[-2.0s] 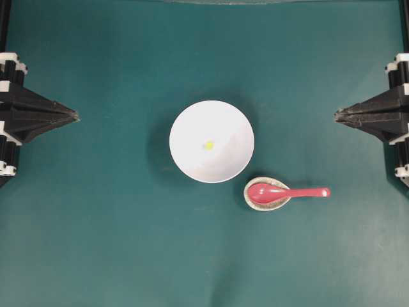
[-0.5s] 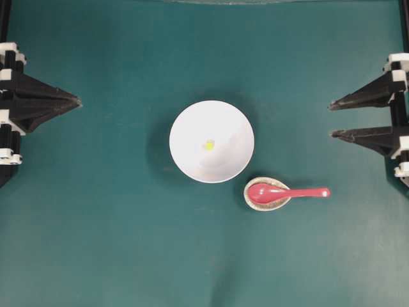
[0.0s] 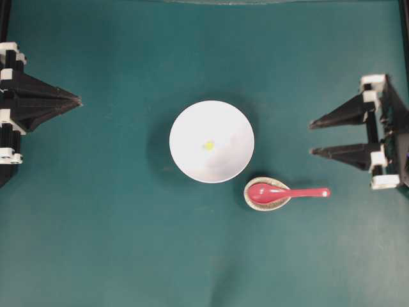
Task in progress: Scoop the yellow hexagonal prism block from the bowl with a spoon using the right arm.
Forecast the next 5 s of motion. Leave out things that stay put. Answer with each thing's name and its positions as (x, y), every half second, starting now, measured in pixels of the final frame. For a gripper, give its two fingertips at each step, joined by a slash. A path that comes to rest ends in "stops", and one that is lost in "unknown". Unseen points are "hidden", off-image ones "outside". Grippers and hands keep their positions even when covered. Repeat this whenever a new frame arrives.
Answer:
robot's right gripper: (319, 161)/(314, 117) (300, 195)/(293, 155) (300, 209)/(294, 172) (302, 213)/(297, 177) (304, 211)/(300, 176) (303, 211)/(299, 177) (302, 211)/(298, 177) (301, 208)/(298, 176) (301, 205)/(298, 178) (302, 208)/(299, 182) (302, 209)/(299, 182)

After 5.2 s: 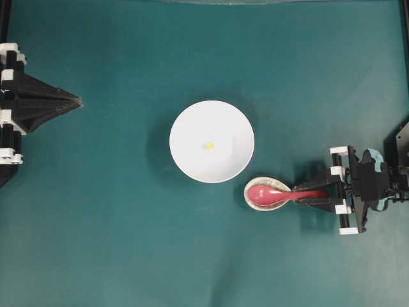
robot's right gripper: (301, 209)/(298, 182) (302, 209)/(298, 183) (302, 212)/(299, 180) (301, 210)/(298, 178) (301, 209)/(298, 178) (301, 205)/(299, 183) (307, 203)/(304, 180) (306, 206)/(302, 176) (306, 209)/(301, 174) (305, 202)/(303, 167) (302, 208)/(299, 173)

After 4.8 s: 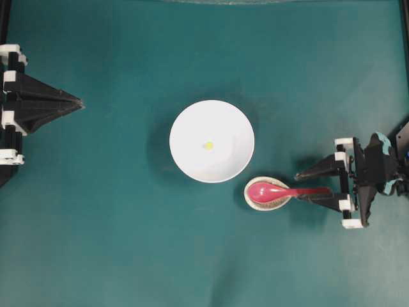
robot's right gripper: (303, 204)/(301, 170) (302, 209)/(299, 176) (303, 208)/(300, 175) (303, 207)/(300, 176) (304, 207)/(301, 177) (304, 207)/(301, 177) (304, 203)/(302, 181) (304, 203)/(302, 182) (304, 209)/(301, 177) (303, 207)/(300, 175) (302, 203)/(300, 178)

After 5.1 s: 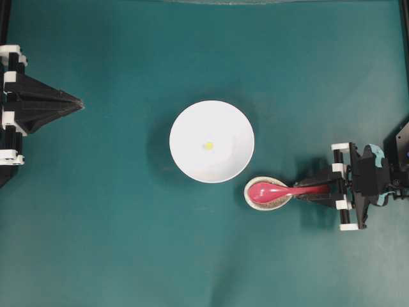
robot's right gripper: (302, 203)/(300, 179) (302, 206)/(299, 176) (302, 208)/(299, 176) (302, 210)/(298, 178) (301, 207)/(298, 182) (301, 206)/(298, 183) (301, 204)/(299, 186) (302, 206)/(300, 186) (304, 213)/(300, 181) (303, 208)/(301, 177) (305, 205)/(303, 174)

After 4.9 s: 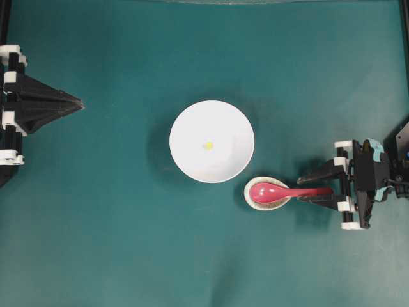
red spoon: (288, 193) (288, 193) (288, 193) (288, 193) (288, 193) (287, 190) (280, 171) (262, 147) (250, 139) (244, 141) (241, 140)
robot's right gripper: (305, 205)/(303, 174) (304, 206)/(301, 174) (305, 209)/(301, 177) (306, 208)/(302, 177) (305, 206)/(302, 179) (305, 203)/(302, 181) (299, 184)/(298, 159) (278, 153)/(279, 128) (267, 143)/(268, 120) (257, 145)/(258, 124) (252, 146)/(254, 125)

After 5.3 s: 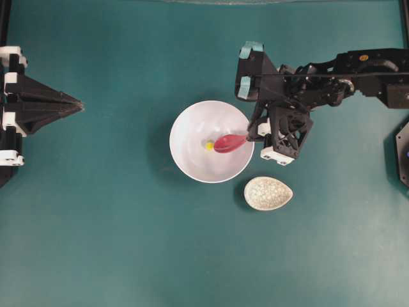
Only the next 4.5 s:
red spoon: (239, 140) (237, 141) (227, 139) (216, 138) (208, 141) (210, 138) (231, 138) (251, 138) (252, 139) (248, 141)
yellow hexagonal block: (209, 146) (208, 146) (200, 143) (192, 139) (199, 141) (221, 152) (219, 151) stops
robot's right gripper: (252, 147)/(254, 126) (249, 148)/(251, 128) (239, 147)/(241, 127) (226, 143)/(228, 122) (217, 145)/(220, 124) (214, 140)/(217, 119) (239, 148)/(240, 126) (264, 140)/(266, 117) (266, 140)/(270, 118) (255, 144)/(259, 122)

